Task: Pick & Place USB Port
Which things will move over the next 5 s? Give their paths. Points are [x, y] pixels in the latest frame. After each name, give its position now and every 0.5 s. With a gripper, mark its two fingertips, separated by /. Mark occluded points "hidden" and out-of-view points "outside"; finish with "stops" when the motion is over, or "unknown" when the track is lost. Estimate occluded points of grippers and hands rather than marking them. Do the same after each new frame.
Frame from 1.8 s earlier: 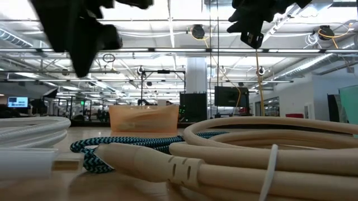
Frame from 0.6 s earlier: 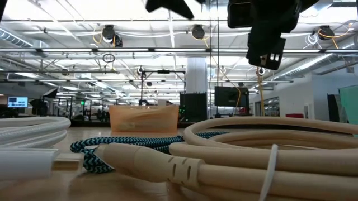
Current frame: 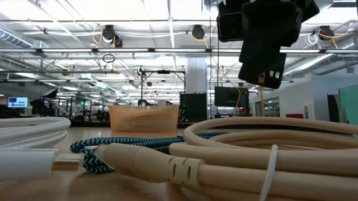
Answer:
beige coiled cable: [260, 159] [260, 159] [260, 159] [260, 159] [262, 161] [264, 117] [265, 73] [237, 42] [233, 97] [242, 128] [244, 130]
robot's right gripper: [249, 62]/[249, 74] [243, 42]/[241, 57] [275, 72]/[271, 90] [288, 104]/[281, 123] [289, 139]/[284, 149] [286, 149]/[286, 149] [276, 109]/[276, 109] [249, 54]/[249, 54] [246, 91]/[246, 92] [257, 123]/[258, 122] [267, 138]/[271, 135]

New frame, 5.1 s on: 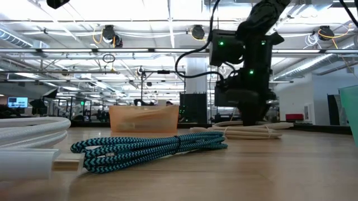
beige coiled cable: [244, 130] [249, 129] [246, 102] [234, 58] [231, 33] [229, 23] [227, 24] [224, 26] [223, 37] [230, 42] [229, 30]
robot's left gripper: outside outside outside [151, 11]/[152, 7] [174, 29]/[176, 24] [189, 27]/[191, 8] [197, 33]/[199, 13] [202, 20]/outside [196, 26]/[204, 6] [197, 25]/[203, 10] [197, 30]/[204, 11]
robot's right gripper: [275, 144]/[278, 140] [280, 147]/[280, 147] [263, 92]/[264, 92] [245, 60]/[246, 61] [238, 39]/[238, 40] [236, 28]/[236, 29] [233, 30]/[233, 30] [228, 35]/[228, 35] [231, 44]/[231, 44] [237, 46]/[237, 46] [235, 32]/[235, 32]

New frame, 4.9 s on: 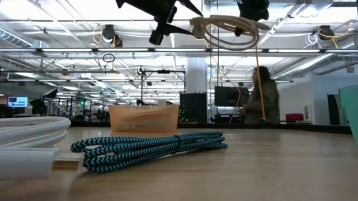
beige coiled cable: [230, 31] [225, 24] [224, 23] [223, 24] [223, 25] [222, 26] [218, 34] [215, 36] [216, 38] [214, 42] [213, 45]
robot's left gripper: [194, 34]/[203, 15] [200, 24]/[206, 4] [202, 20]/[208, 0] [203, 17]/outside [205, 12]/outside [201, 22]/[208, 2] [199, 26]/[207, 7] [196, 33]/[203, 20] [201, 37]/[207, 30] [193, 40]/[199, 35] [190, 42]/[196, 37]
robot's right gripper: [237, 35]/[237, 35] [232, 29]/[232, 30] [228, 34]/[228, 34] [228, 34]/[228, 34] [227, 34]/[228, 34] [228, 36]/[229, 36] [225, 46]/[225, 46] [222, 45]/[222, 45] [223, 50]/[224, 50] [224, 54]/[224, 54] [224, 56]/[224, 56]

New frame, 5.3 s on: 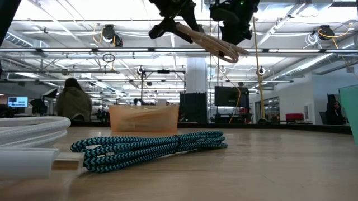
beige coiled cable: [214, 45] [222, 46] [226, 47] [229, 46] [227, 43] [224, 41] [219, 43] [214, 44] [209, 47] stops
robot's left gripper: [192, 41]/[198, 35] [198, 43]/[205, 36] [204, 45]/[211, 37] [205, 45]/[211, 36] [201, 49]/[212, 35] [206, 47]/[213, 37] [195, 55]/[201, 49] [191, 58]/[198, 53] [186, 61]/[192, 58] [184, 56]/[191, 55] [185, 50]/[191, 50]
robot's right gripper: [224, 56]/[224, 56] [228, 56]/[228, 56] [230, 56]/[230, 56] [232, 53]/[232, 53] [232, 45]/[232, 45] [231, 45]/[231, 45] [226, 41]/[226, 42] [222, 39]/[223, 39] [218, 35]/[218, 35] [216, 33]/[216, 33] [215, 31]/[215, 32]

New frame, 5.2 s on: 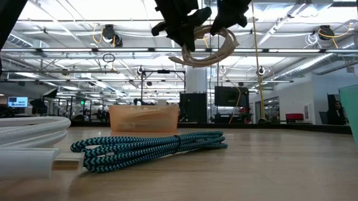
beige coiled cable: [207, 47] [194, 50] [161, 67] [156, 80] [158, 102] [157, 106] [156, 110] stops
robot's left gripper: [189, 51]/[190, 51] [165, 63]/[166, 63] [148, 73]/[150, 73] [143, 87]/[145, 86] [144, 109]/[146, 108] [137, 111]/[138, 110] [138, 120]/[139, 119] [139, 123]/[143, 123] [139, 114]/[145, 113] [140, 102]/[145, 101] [158, 93]/[159, 93]
robot's right gripper: [215, 32]/[215, 32] [221, 24]/[221, 25] [231, 24]/[232, 25] [238, 24]/[238, 25] [239, 24]/[239, 25] [238, 24]/[239, 25] [236, 23]/[237, 24] [237, 23]/[237, 24] [237, 23]/[237, 24] [236, 23]/[237, 24] [233, 21]/[234, 22]

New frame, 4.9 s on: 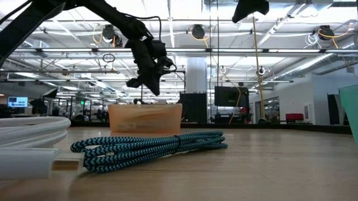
robot's left gripper: [156, 95]/[158, 94] [158, 97]/[158, 97] [179, 90]/[179, 90] [182, 101]/[182, 101] [177, 109]/[177, 109] [177, 112]/[177, 112] [172, 117]/[172, 117] [179, 111]/[179, 111] [154, 102]/[154, 102] [150, 104]/[156, 102] [151, 106]/[160, 104]
robot's right gripper: [234, 21]/[234, 22] [233, 20]/[233, 21] [230, 22]/[230, 23] [235, 26]/[235, 27] [236, 30]/[237, 31] [236, 30]/[237, 31] [236, 29]/[236, 30] [236, 29]/[236, 30] [234, 28]/[234, 29] [231, 27]/[232, 28] [230, 26]/[230, 27]

